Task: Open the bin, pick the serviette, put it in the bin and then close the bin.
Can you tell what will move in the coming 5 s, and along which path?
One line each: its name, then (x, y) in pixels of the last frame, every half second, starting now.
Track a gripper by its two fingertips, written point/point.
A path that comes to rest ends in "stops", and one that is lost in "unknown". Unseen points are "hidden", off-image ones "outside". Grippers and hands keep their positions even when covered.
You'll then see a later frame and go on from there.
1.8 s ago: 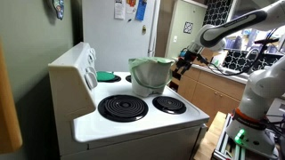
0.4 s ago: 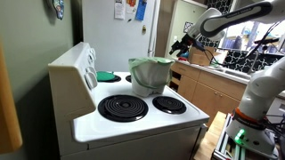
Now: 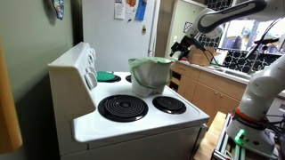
gripper: (178, 60)/(171, 57) (175, 62)/(167, 56) (172, 62)/(164, 55) (169, 63)/(162, 54) (165, 63)/(159, 54) (162, 63)/(157, 53) (161, 61)/(156, 51) (162, 59)/(158, 48) (163, 56)/(159, 45) (163, 61)/(158, 50) (162, 63)/(157, 52)

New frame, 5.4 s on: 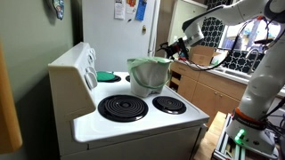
green bin lid: (150, 60) (150, 60) (150, 60) (149, 59) (149, 58) (149, 56) (148, 55) (148, 55) (148, 53) (151, 49) (154, 46)
gripper: (162, 63)/(157, 52) (161, 62)/(156, 51) (160, 62)/(156, 51) (159, 60)/(155, 49) (159, 58)/(155, 46) (159, 55)/(156, 43) (158, 53)/(156, 40) (157, 53)/(156, 40) (157, 51)/(157, 38) (161, 46)/(161, 32) (165, 41)/(167, 26)

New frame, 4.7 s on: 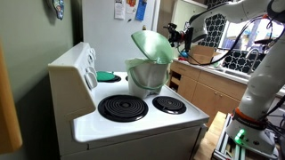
white plastic bin: (148, 77) (149, 77) (149, 77) (150, 77) (152, 77) (153, 77) (154, 77) stops
green bin lid: (153, 47) (155, 45) (157, 44) (158, 43) (159, 43) (160, 43) (161, 43) (161, 44) (161, 44) (163, 43) (165, 42)
gripper: (163, 43)/(164, 29) (167, 40)/(169, 25) (171, 40)/(172, 24) (174, 37)/(176, 21) (176, 35)/(178, 19) (176, 33)/(178, 17) (177, 33)/(178, 16) (174, 35)/(175, 19) (174, 37)/(174, 21) (179, 34)/(180, 17) (178, 33)/(179, 17)

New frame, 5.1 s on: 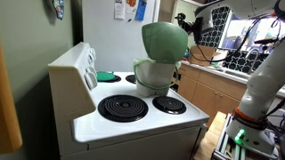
gripper: (175, 35)/(176, 19) (168, 42)/(167, 28) (166, 44)/(165, 31) (162, 59)/(158, 49) (161, 72)/(155, 64) (158, 79)/(151, 72) (154, 81)/(149, 76) (152, 80)/(151, 79) (150, 77)/(150, 77) (149, 60)/(149, 60) (153, 41)/(153, 41)

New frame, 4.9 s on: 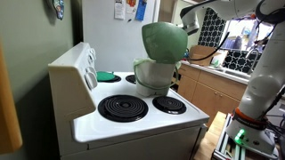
green bin lid: (165, 42) (165, 42) (165, 42) (165, 42) (165, 42) (165, 42) (165, 42) (165, 42) (165, 42) (164, 43) (160, 51)
gripper: (152, 43)/(152, 43) (162, 40)/(162, 40) (163, 50)/(163, 50) (165, 52)/(162, 45) (167, 46)/(164, 33) (167, 41)/(164, 28) (173, 35)/(174, 22) (172, 34)/(178, 23) (169, 34)/(177, 25) (167, 35)/(174, 27) (166, 40)/(171, 34)

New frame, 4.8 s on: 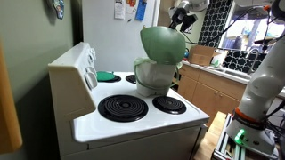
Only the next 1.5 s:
green bin lid: (163, 44) (156, 60) stops
gripper: (166, 37)/(173, 30) (164, 41)/(168, 35) (167, 43)/(166, 37) (168, 45)/(166, 38)

